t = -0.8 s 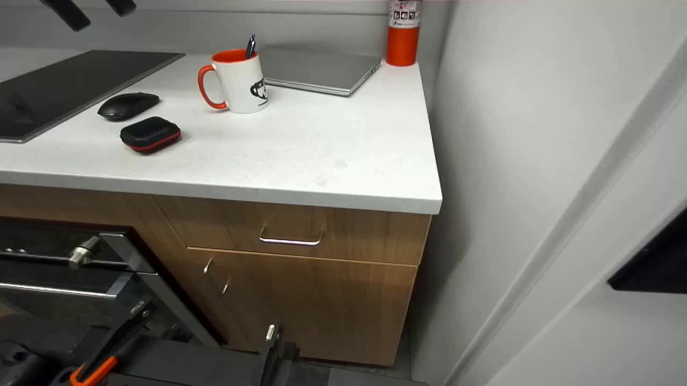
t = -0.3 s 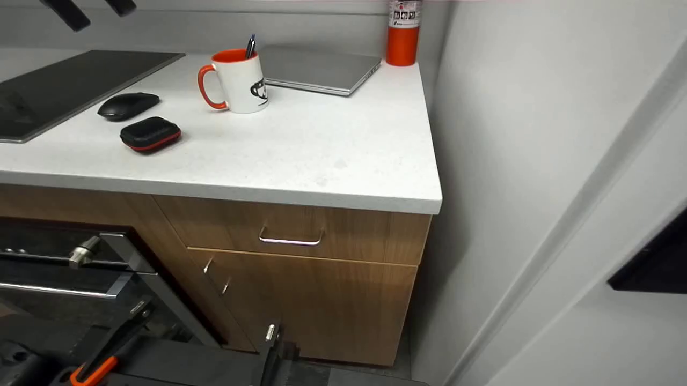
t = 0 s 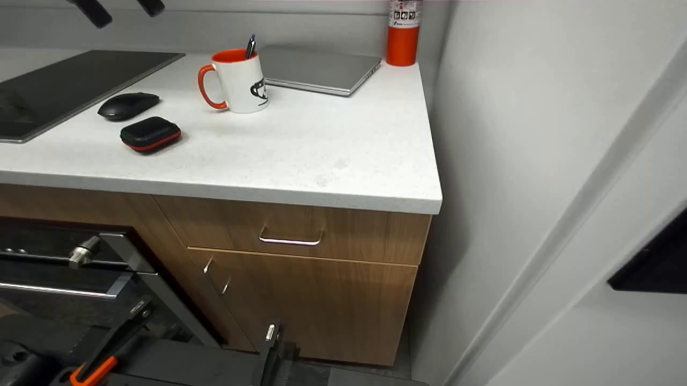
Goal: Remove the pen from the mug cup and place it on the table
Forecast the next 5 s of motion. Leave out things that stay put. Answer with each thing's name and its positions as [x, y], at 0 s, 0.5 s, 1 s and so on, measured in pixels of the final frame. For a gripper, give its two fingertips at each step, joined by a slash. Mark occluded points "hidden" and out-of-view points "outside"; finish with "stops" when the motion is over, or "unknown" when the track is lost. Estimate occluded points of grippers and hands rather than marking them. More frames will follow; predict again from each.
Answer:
black robot gripper: [105, 24]/[156, 13] [182, 43]/[237, 38] [200, 39]/[253, 39] [221, 34]/[269, 40] [237, 32]/[281, 43] [238, 34]/[281, 45] [230, 33]/[273, 43] [224, 32]/[266, 42] [232, 33]/[262, 40] [241, 34]/[259, 39] [248, 35]/[255, 38]

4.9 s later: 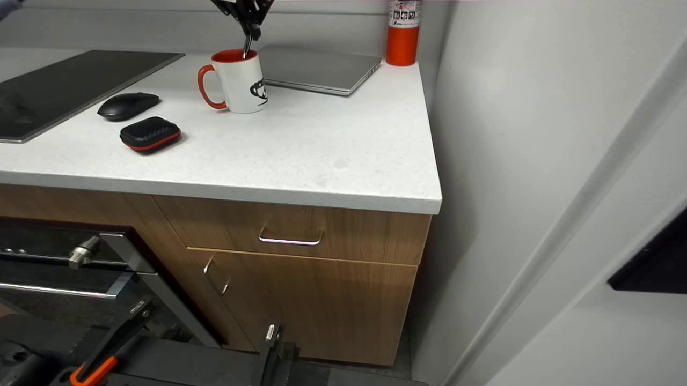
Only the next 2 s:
black and silver pen: [243, 65] [249, 32] [267, 26] [305, 88] [318, 121]
black robot gripper: [248, 35]/[255, 38] outside outside [311, 56]/[319, 58] [331, 98]/[337, 100]

